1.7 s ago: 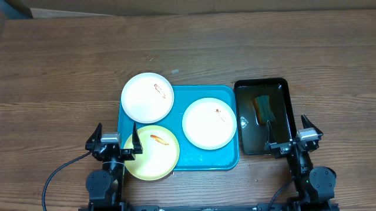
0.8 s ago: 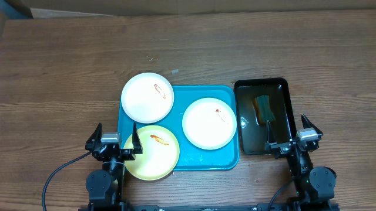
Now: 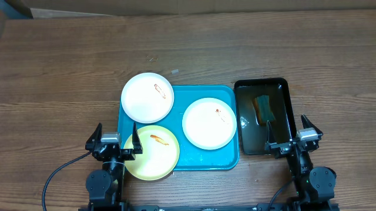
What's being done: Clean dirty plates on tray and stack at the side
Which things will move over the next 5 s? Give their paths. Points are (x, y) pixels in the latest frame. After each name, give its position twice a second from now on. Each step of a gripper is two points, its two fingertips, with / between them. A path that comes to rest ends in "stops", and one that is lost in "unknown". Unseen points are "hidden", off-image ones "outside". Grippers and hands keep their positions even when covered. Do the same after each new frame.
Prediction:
robot's left gripper: (102, 124)/(133, 123) (102, 124)/(133, 123) (102, 124)/(133, 123) (102, 124)/(133, 123) (102, 124)/(133, 123) (102, 124)/(133, 123) (110, 116)/(143, 122) (117, 103)/(152, 120) (142, 81)/(162, 77) (167, 116)/(185, 114) (170, 109)/(198, 108)

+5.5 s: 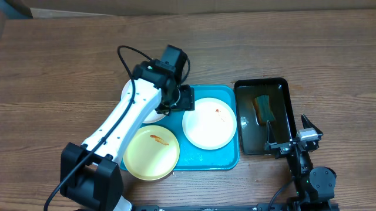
robot's left gripper: (173, 109)/(192, 106) (173, 115)/(187, 113) (174, 121)/(183, 120) (180, 124)/(188, 123) (182, 125)/(189, 124) (180, 125)/(185, 125) (178, 122)/(184, 121) (180, 124)/(184, 123) stops

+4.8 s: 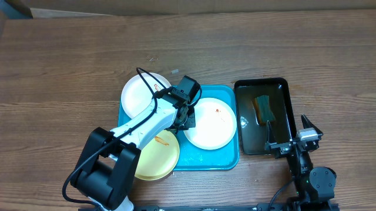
white plate: (209, 124) (209, 124) (205, 121) (202, 118) stops
robot's left gripper: (181, 125)/(183, 124) (181, 125)/(183, 125) (182, 125)/(182, 125) (174, 121)/(175, 121) stops
robot's right gripper: (269, 121)/(301, 116) (269, 121)/(301, 116) (269, 119)/(302, 113) (287, 106)/(322, 106) (271, 90)/(299, 91) (260, 113)/(281, 114) (267, 121)/(267, 121) (256, 112)/(275, 114) (264, 115)/(266, 116) (256, 109)/(273, 111) (254, 105)/(273, 107)

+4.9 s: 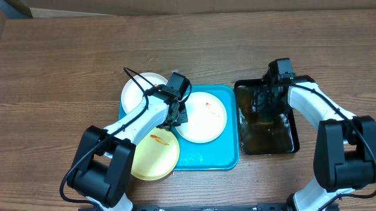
robot's right gripper: (255, 106)/(273, 108) (259, 102)/(267, 103) (255, 97)/(270, 98) (253, 96)/(271, 98) (253, 98)/(272, 100) (255, 99)/(270, 102) (254, 100)/(272, 103) (260, 102)/(263, 102) (258, 102)/(266, 104) (262, 111)/(265, 112) (256, 122)/(277, 125)

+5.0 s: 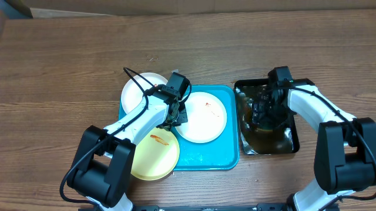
green and yellow sponge: (266, 117) (267, 120) (268, 120) (268, 120) (268, 120) (268, 119) (263, 115) (250, 112) (227, 108) (219, 108) (214, 108)
robot's right gripper: (256, 122)/(277, 125) (259, 127)/(277, 130) (255, 118)/(278, 121) (261, 117)/(273, 119) (268, 115)/(268, 115) (267, 116)/(267, 116) (264, 110)/(264, 110) (254, 109)/(254, 109) (224, 101)/(224, 101) (213, 102)/(219, 101) (209, 107)/(220, 105)

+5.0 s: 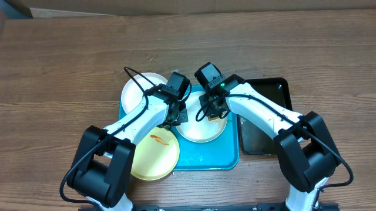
white plate: (201, 117) (201, 117) (201, 117) (201, 117) (201, 117) (201, 117) (202, 117) (203, 117) (204, 117) (194, 114) (200, 97)
green and yellow sponge: (214, 108) (210, 108) (205, 109) (200, 109) (244, 108) (270, 109) stops
robot's left gripper: (175, 120)/(175, 120) (175, 120)/(175, 120) (174, 120)/(174, 120) (174, 120)/(175, 120) (174, 120)/(175, 120) (174, 120)/(175, 120) (171, 121)/(179, 120) (176, 122)/(183, 121) (178, 123)/(180, 122) (169, 117)/(169, 117) (174, 96)/(174, 96)
robot's right gripper: (209, 107)/(220, 105) (217, 108)/(217, 108) (208, 111)/(209, 111) (203, 109)/(203, 109) (264, 100)/(264, 100) (266, 109)/(276, 112) (279, 83)/(298, 92) (305, 83)/(328, 101) stops

